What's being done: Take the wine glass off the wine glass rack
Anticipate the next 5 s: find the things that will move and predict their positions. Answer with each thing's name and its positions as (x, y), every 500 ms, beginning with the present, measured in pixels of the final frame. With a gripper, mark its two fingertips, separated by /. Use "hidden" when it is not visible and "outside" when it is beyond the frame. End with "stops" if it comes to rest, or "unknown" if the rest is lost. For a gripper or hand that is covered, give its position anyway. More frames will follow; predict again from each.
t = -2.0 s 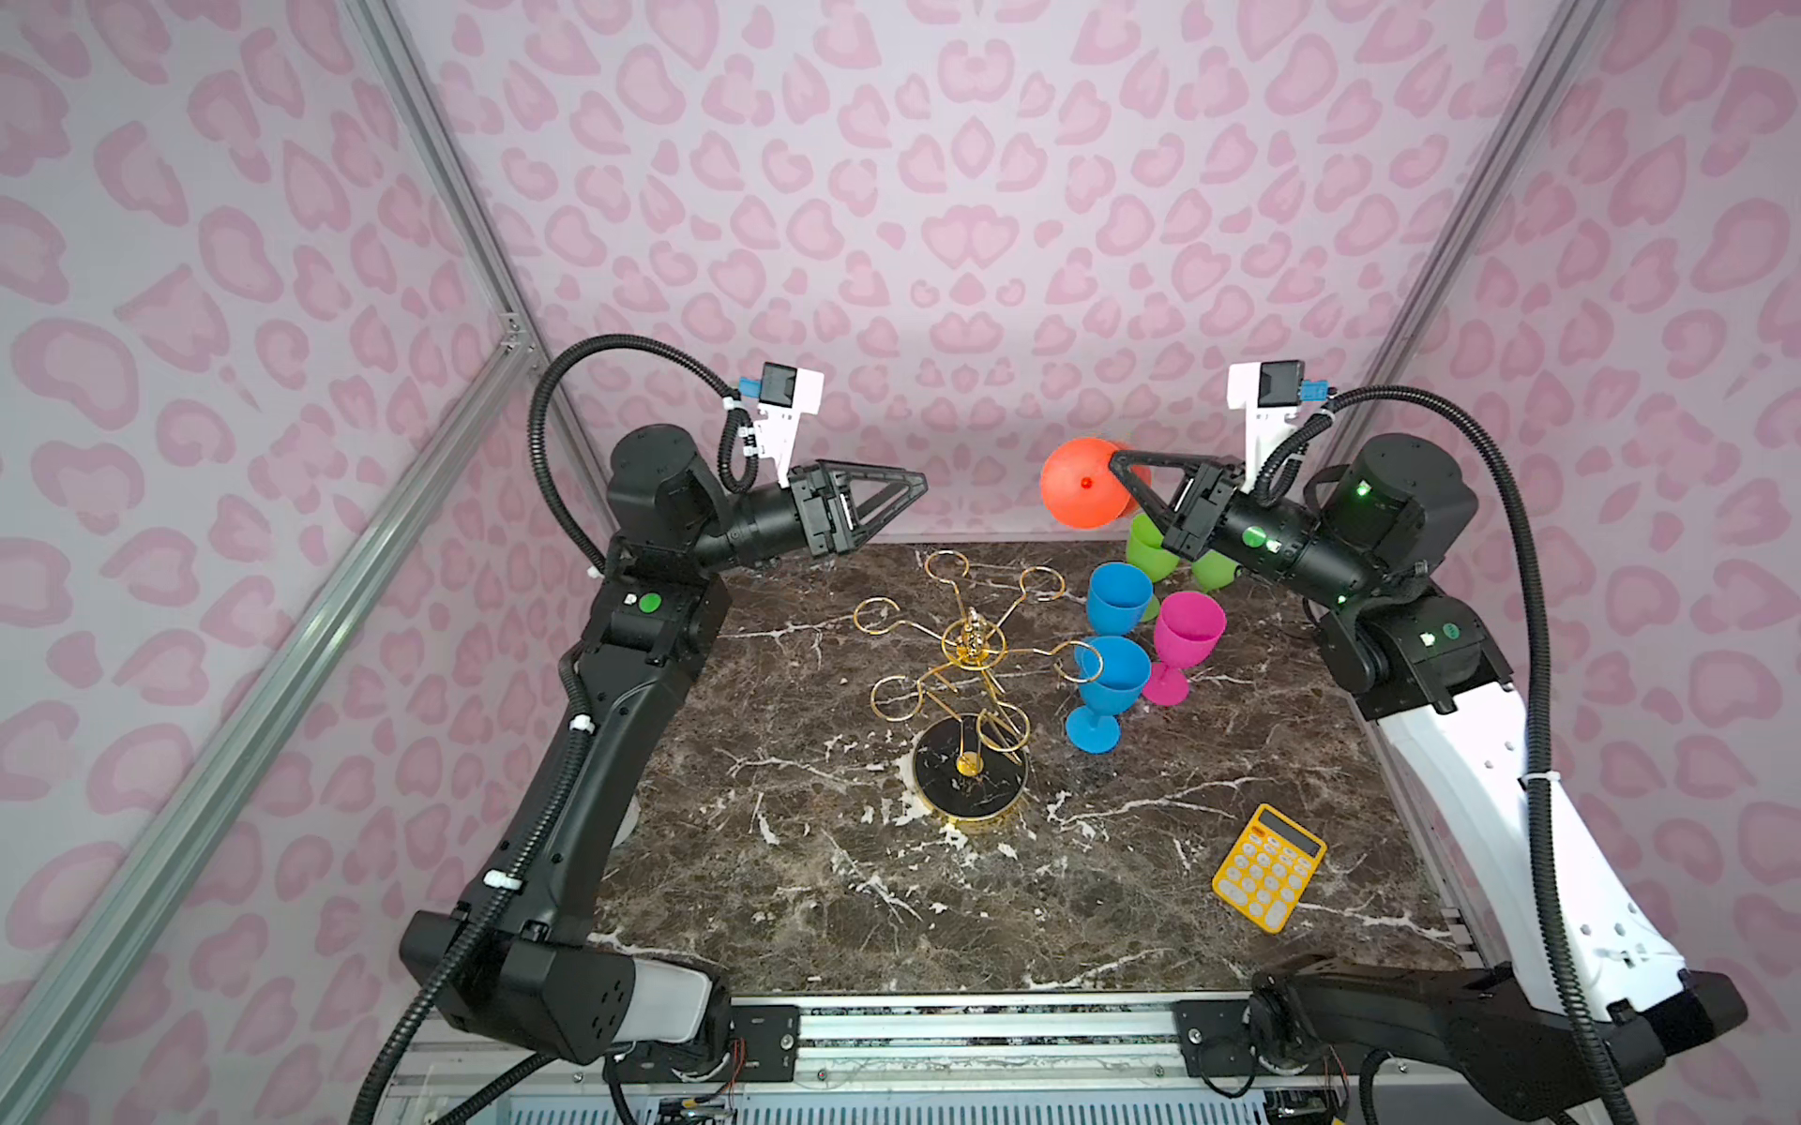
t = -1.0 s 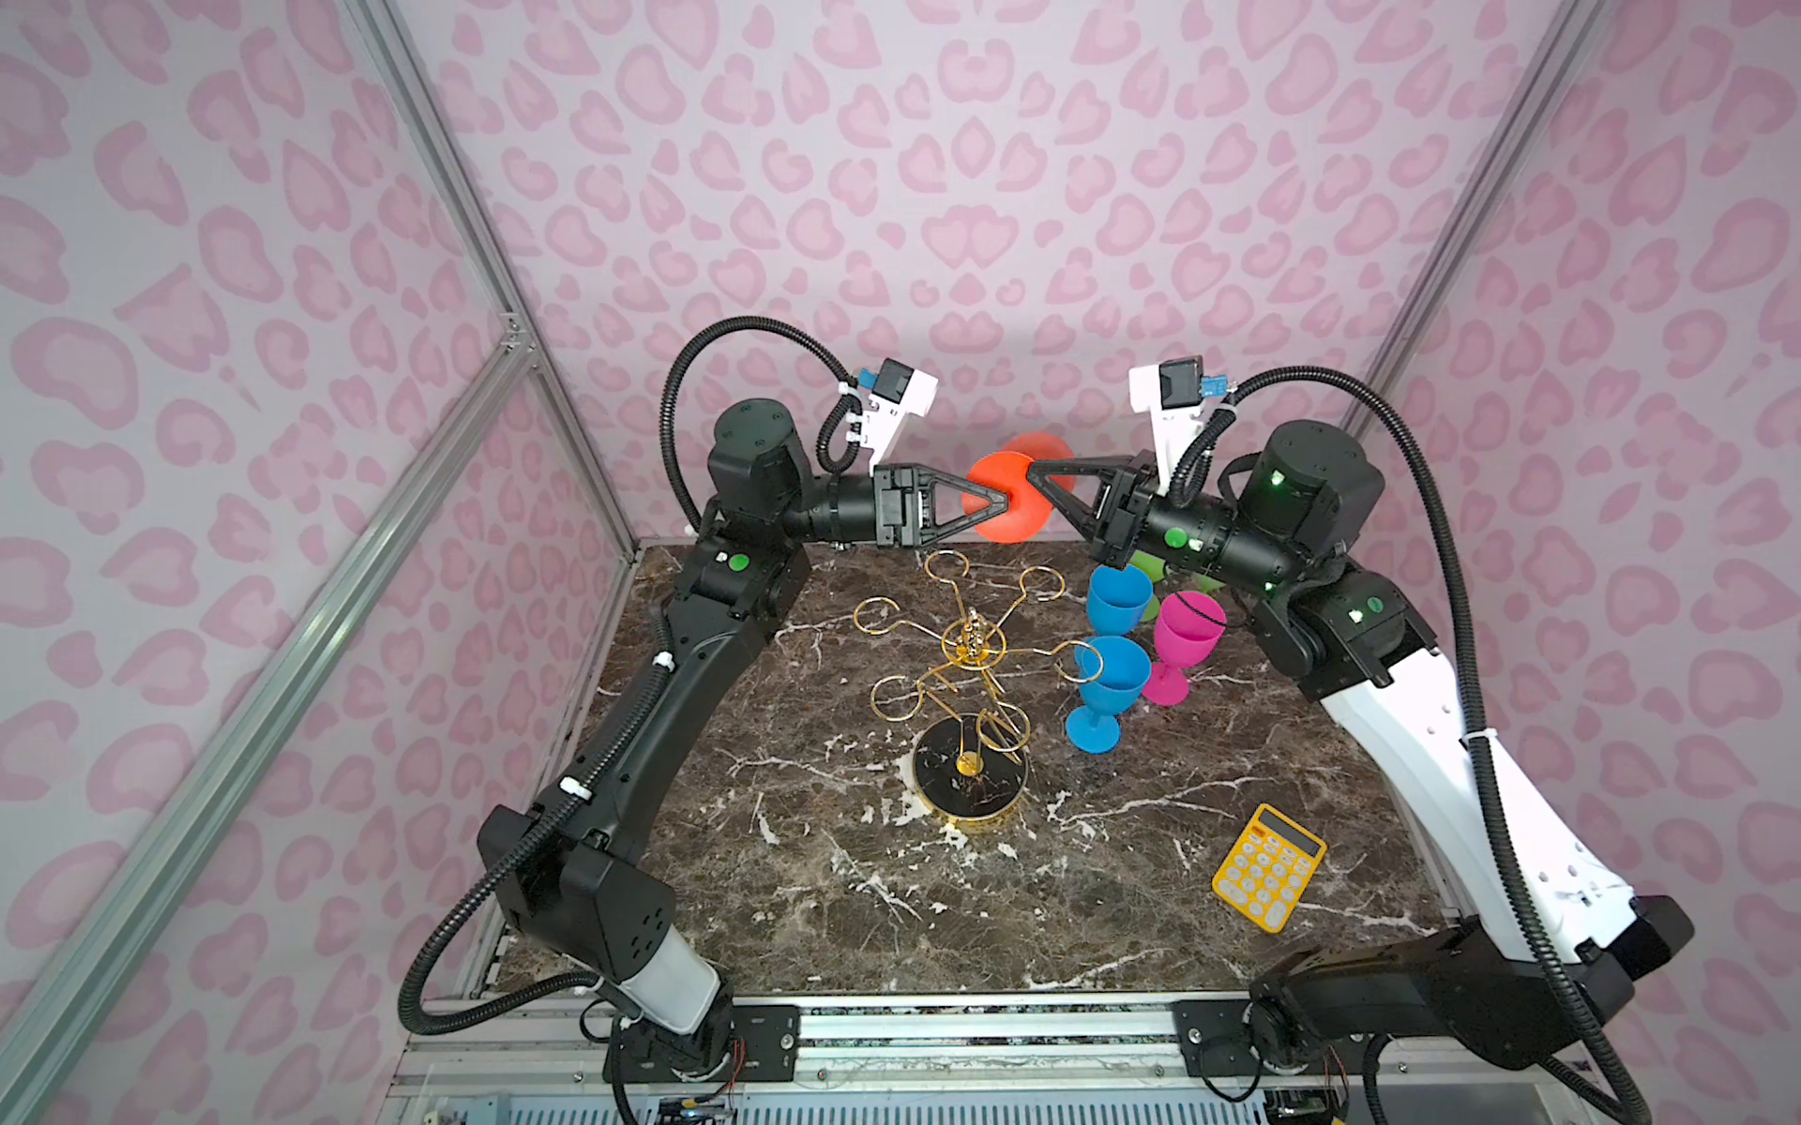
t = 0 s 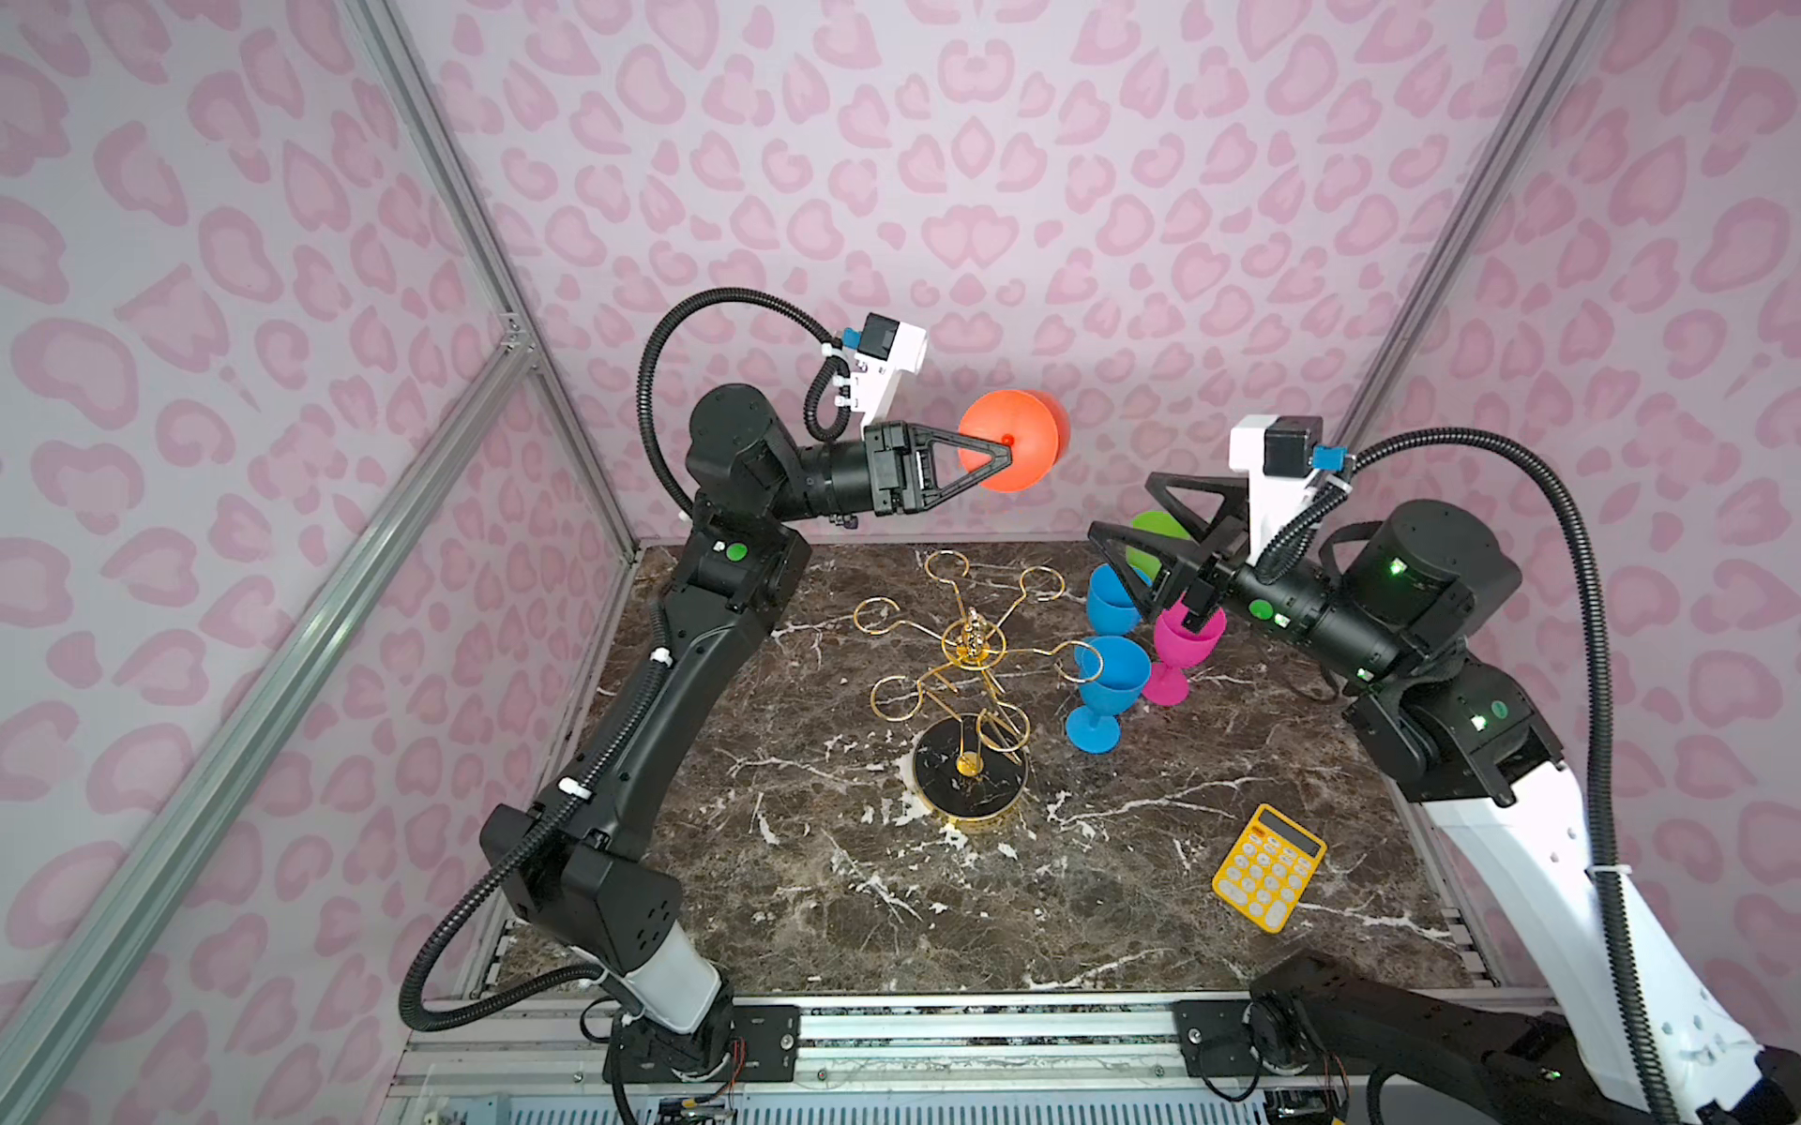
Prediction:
red wine glass: (1013, 442) (1013, 433) (1016, 430) (1018, 422) (1036, 417) (1064, 414) (1121, 404) (1108, 467) (1079, 500) (1055, 523) (1046, 532)
robot's left gripper: (1008, 456)/(1008, 456) (1009, 447)/(1009, 446) (1012, 438)/(1012, 436) (1015, 432)/(1015, 431) (1017, 427)/(1016, 425) (1020, 436)/(1014, 418) (1005, 431)/(1008, 431) (963, 429)/(1003, 474) (976, 446)/(1005, 503) (984, 452)/(1005, 498) (996, 472)/(1003, 488)
robot's right gripper: (1089, 526)/(1143, 481) (1064, 533)/(1139, 473) (1026, 487)/(1100, 423) (1001, 461)/(1067, 400) (991, 454)/(1057, 393) (1016, 453)/(1074, 402) (1077, 455)/(1139, 414) (1077, 510)/(1130, 477) (1046, 562)/(1093, 527) (1021, 582)/(1065, 546) (1017, 584)/(1060, 550)

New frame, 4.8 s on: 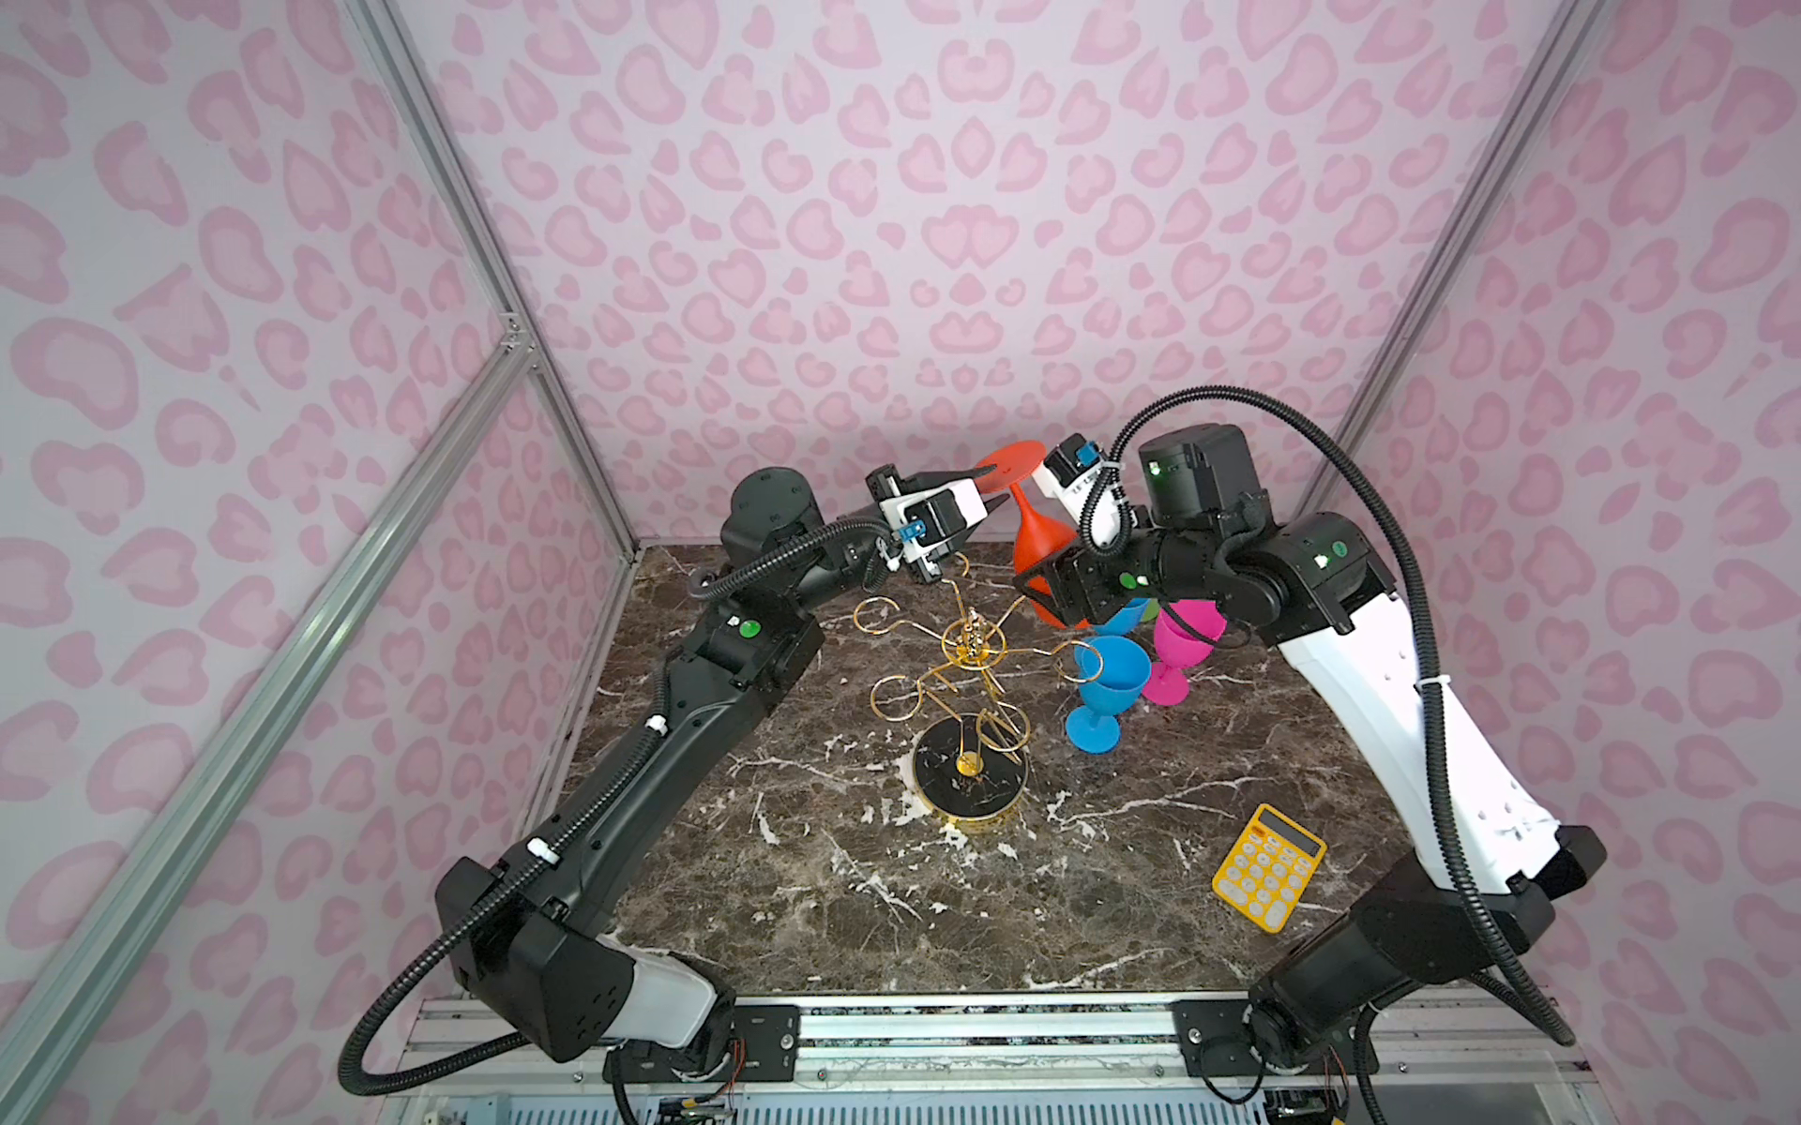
red wine glass: (1041, 537) (1053, 523) (1055, 510) (1051, 497) (1047, 487) (1057, 481) (1185, 517) (1240, 654) (1215, 788) (1208, 750) (1196, 723)
robot's left gripper: (992, 466)/(1005, 494) (992, 471)/(995, 475) (955, 422)/(959, 426) (943, 421)/(946, 423) (949, 425)/(951, 427) (947, 421)/(955, 428) (874, 411)/(942, 459) (776, 427)/(868, 463) (732, 435)/(833, 467) (692, 459)/(799, 487) (680, 489)/(785, 509)
robot's right gripper: (1018, 583)/(1062, 549) (1017, 584)/(1068, 546) (1115, 562)/(1186, 515) (1148, 519)/(1189, 498) (1094, 497)/(1123, 480) (1087, 473)/(1090, 472) (1254, 470)/(1258, 469) (1284, 660)/(1288, 659) (1264, 789)/(1267, 789) (1259, 744)/(1262, 744) (1233, 719)/(1236, 719)

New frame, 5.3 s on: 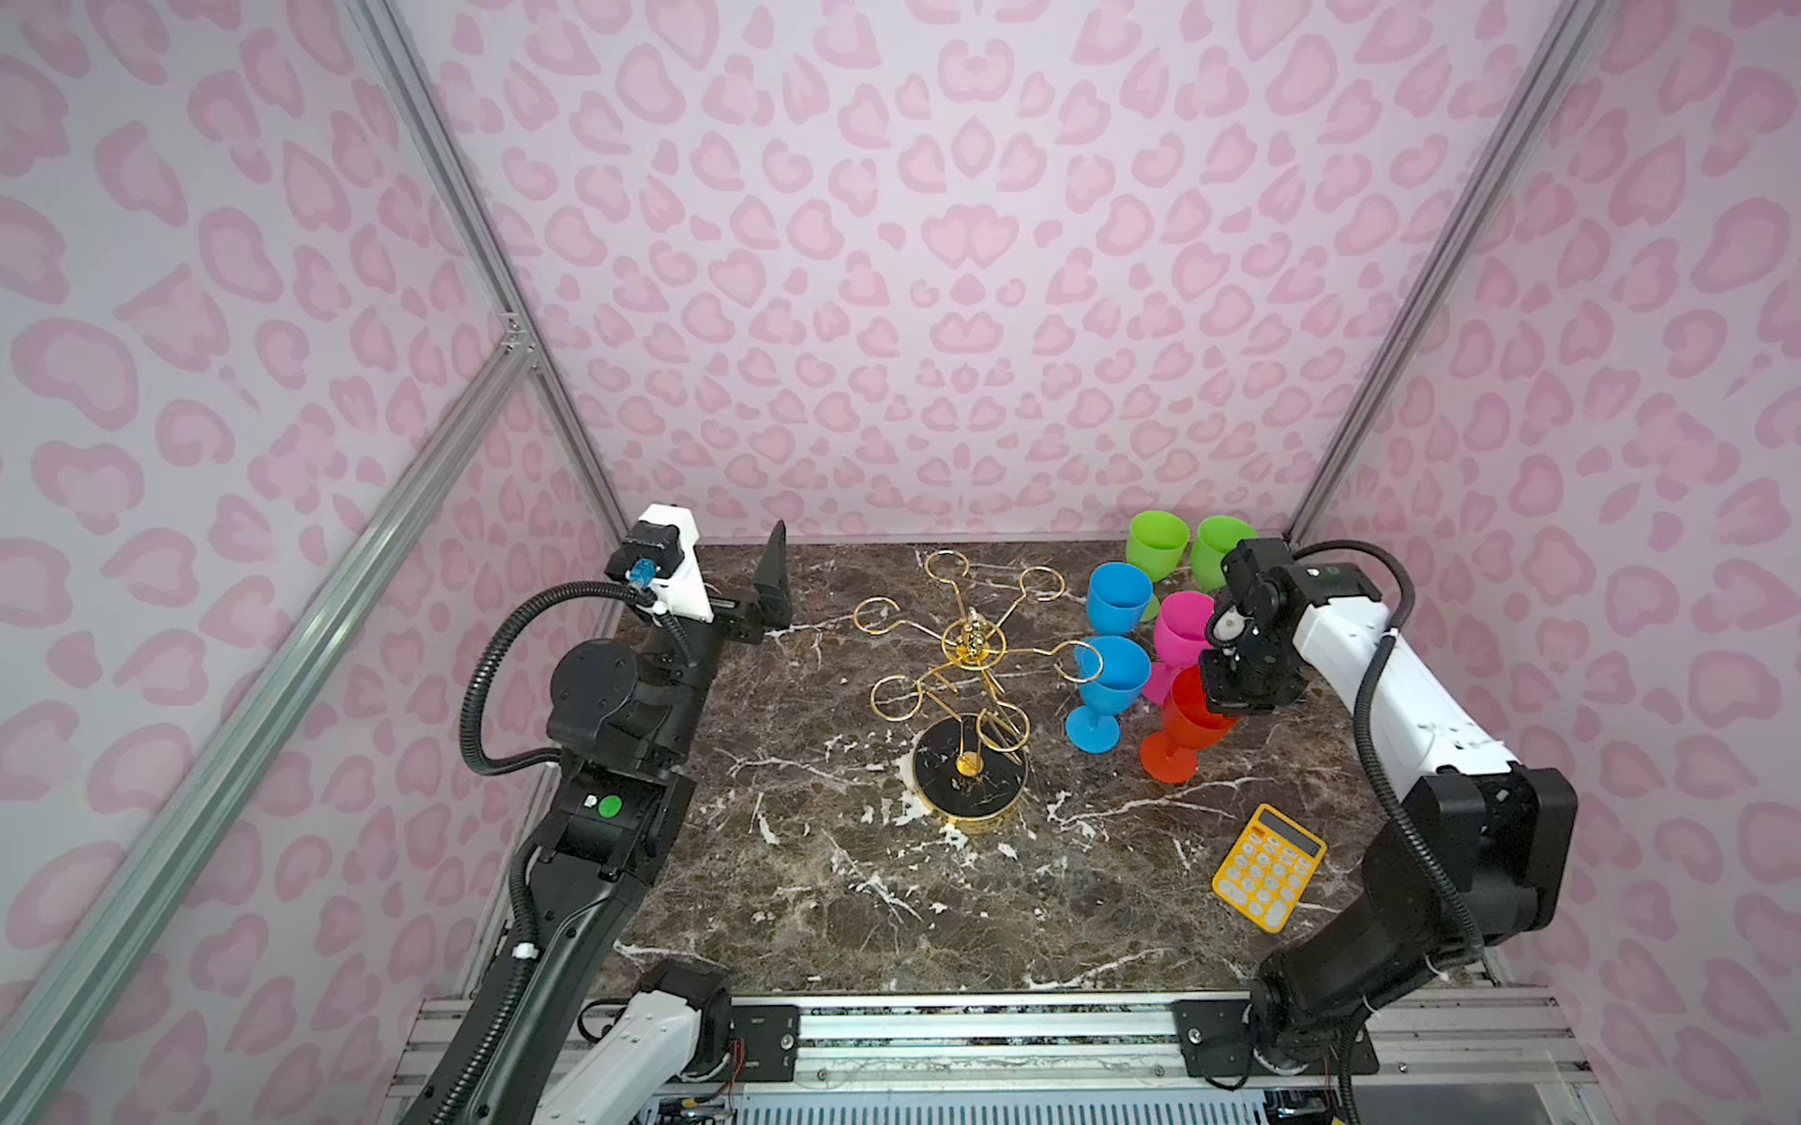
red wine glass: (1188, 720) (1185, 720) (1185, 720) (1185, 720) (1180, 718) (1171, 715) (1174, 716) (1173, 711) (1164, 719) (1136, 765) (1131, 789)
blue wine glass: (1106, 689) (1106, 689) (1106, 689) (1106, 689) (1106, 689) (1106, 689) (1106, 689) (1106, 689) (1099, 687) (1069, 678) (1069, 678)
robot's left gripper: (678, 508)/(779, 524) (663, 544)/(759, 550) (670, 638)/(753, 633) (686, 696)/(761, 686) (690, 717)/(762, 706) (699, 707)/(769, 701) (704, 711)/(775, 711) (706, 694)/(775, 696) (701, 687)/(770, 686) stops
robot's right gripper: (1226, 713)/(1229, 713) (1220, 664)/(1249, 664) (1248, 622)/(1333, 640) (1270, 644)/(1352, 671) (1258, 662)/(1339, 688) (1245, 649)/(1324, 675) (1251, 652)/(1331, 679) (1251, 652)/(1331, 678) (1242, 656)/(1319, 681) (1232, 675)/(1310, 696) (1254, 652)/(1316, 672)

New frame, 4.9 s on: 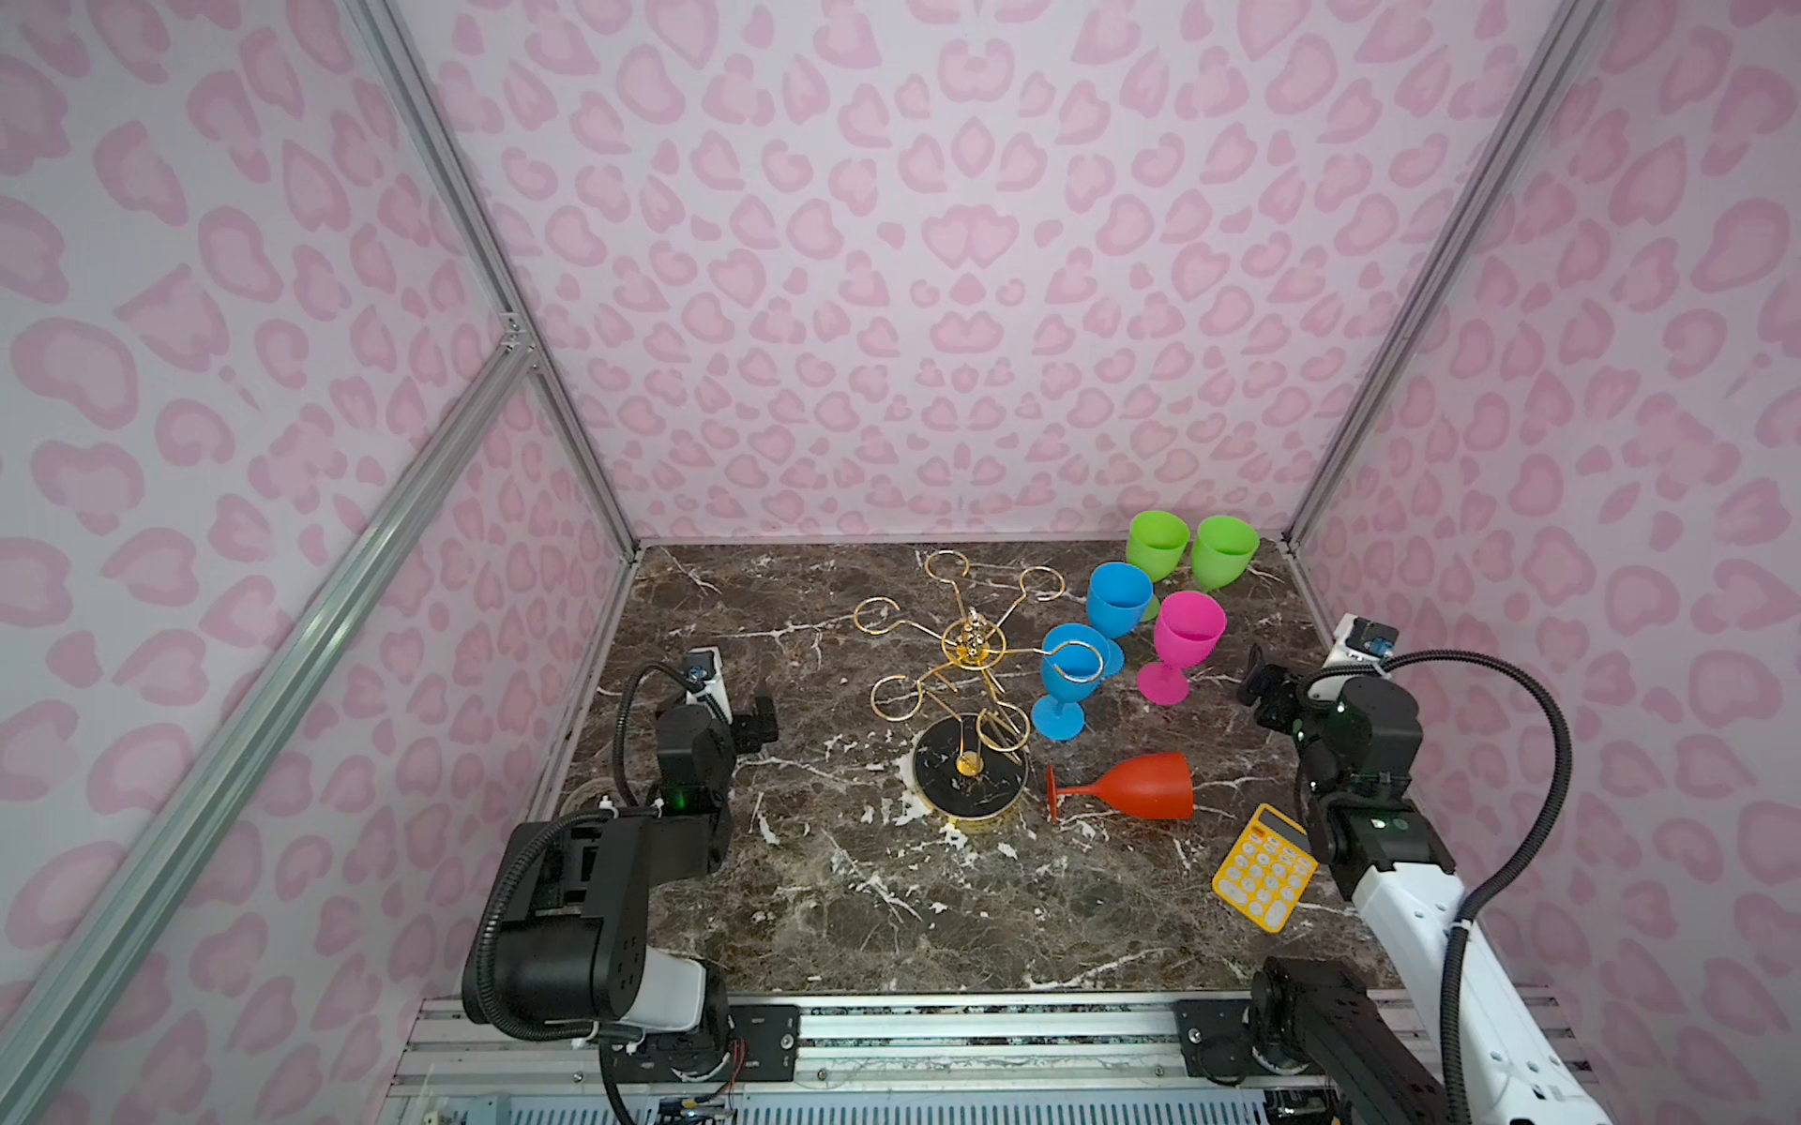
red wine glass: (1131, 787) (1131, 796) (1126, 783) (1120, 771) (1112, 768) (1103, 765) (1132, 747) (1155, 752) (1159, 749) (1150, 748) (1143, 754)
robot's left gripper: (694, 688)/(763, 683) (703, 667)/(773, 669) (699, 648)/(771, 651) (699, 649)/(771, 652) (700, 652)/(771, 655) (699, 655)/(771, 658) (697, 656)/(769, 657) (692, 664)/(765, 664) (695, 676)/(767, 676) (708, 685)/(776, 687) (710, 684)/(778, 685)
robot's right gripper: (1256, 647)/(1331, 672) (1191, 736)/(1223, 752) (1176, 773)/(1199, 792) (1163, 764)/(1181, 784) (1162, 748)/(1183, 766) (1133, 747)/(1140, 751) (1149, 731)/(1150, 731) (1160, 741)/(1163, 741) (1140, 742)/(1144, 742) (1123, 742)/(1126, 741) (1106, 719)/(1133, 714)

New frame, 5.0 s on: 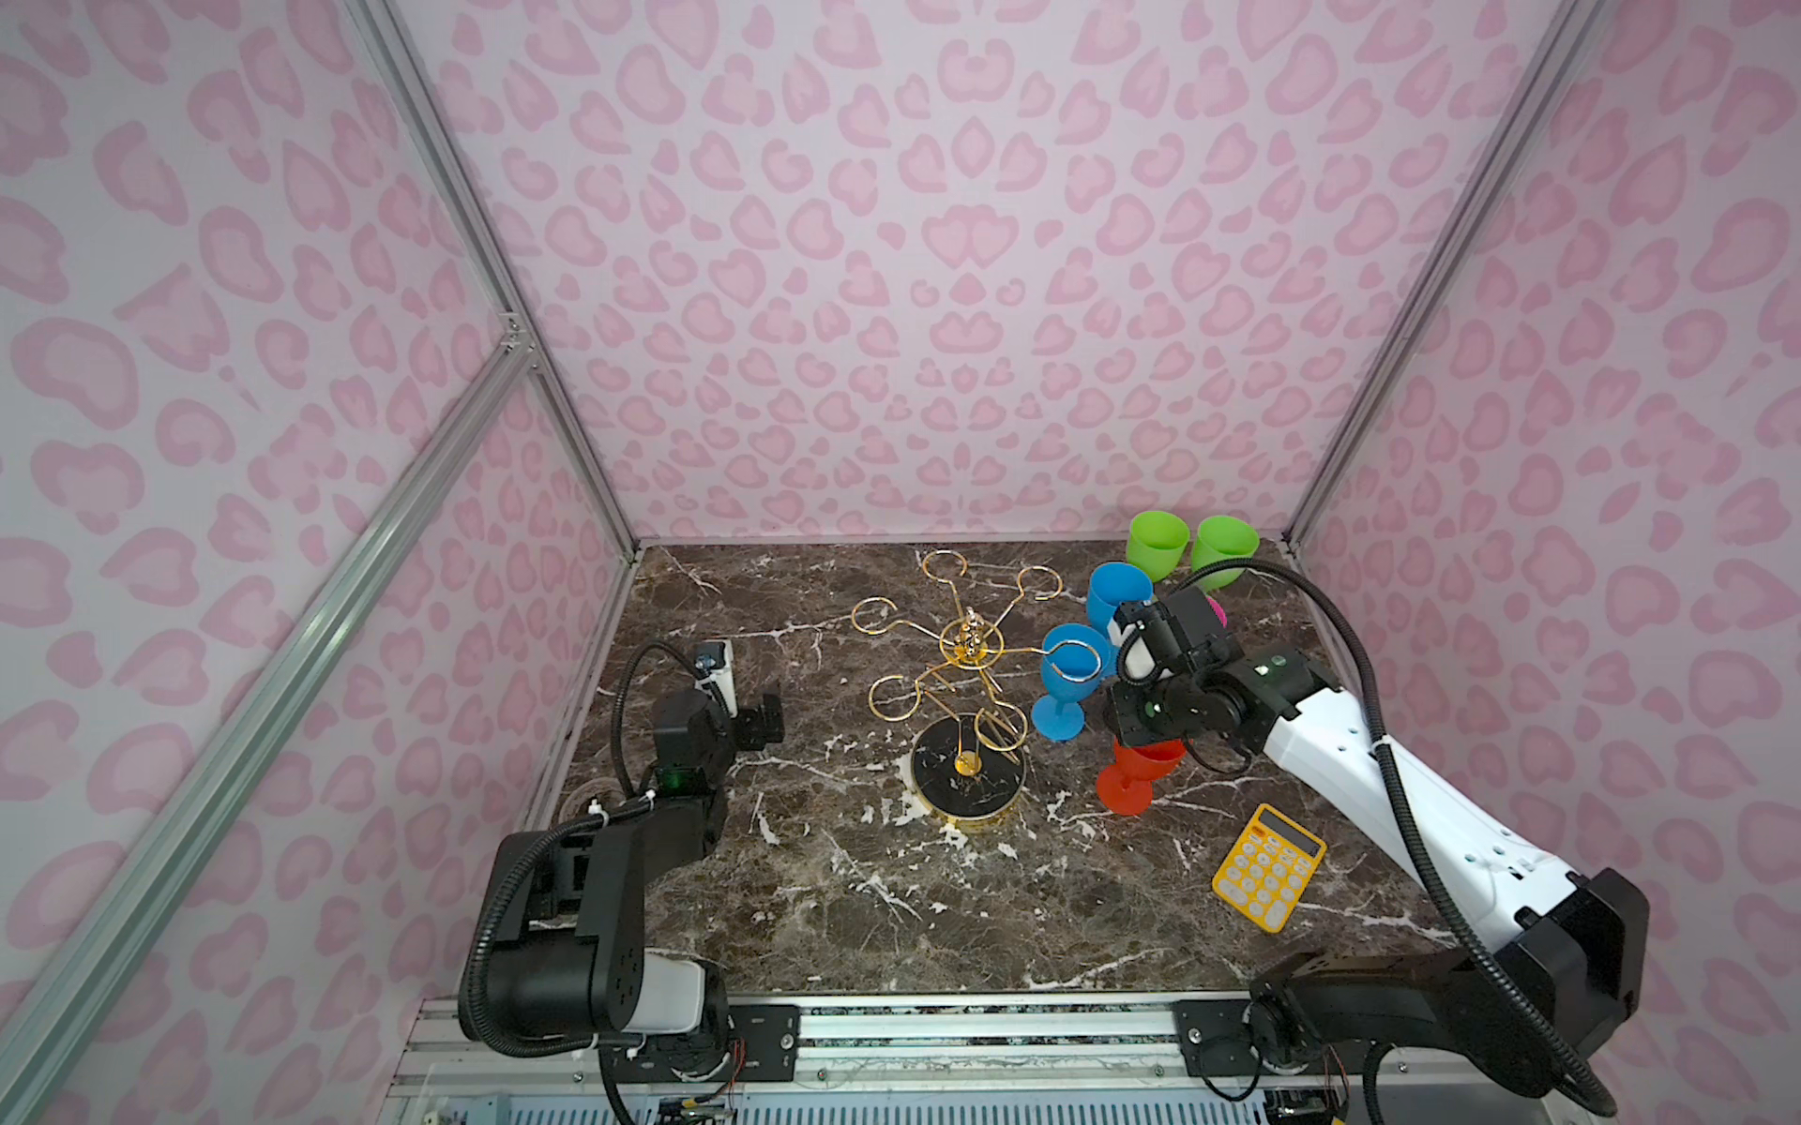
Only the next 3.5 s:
robot's right gripper: (1106, 719)/(1133, 714) (1203, 654)/(1287, 664) (1251, 683)/(1334, 707) (1243, 684)/(1324, 709) (1228, 698)/(1307, 719) (1223, 702)/(1301, 722) (1204, 703)/(1279, 715) (1207, 685)/(1283, 700)

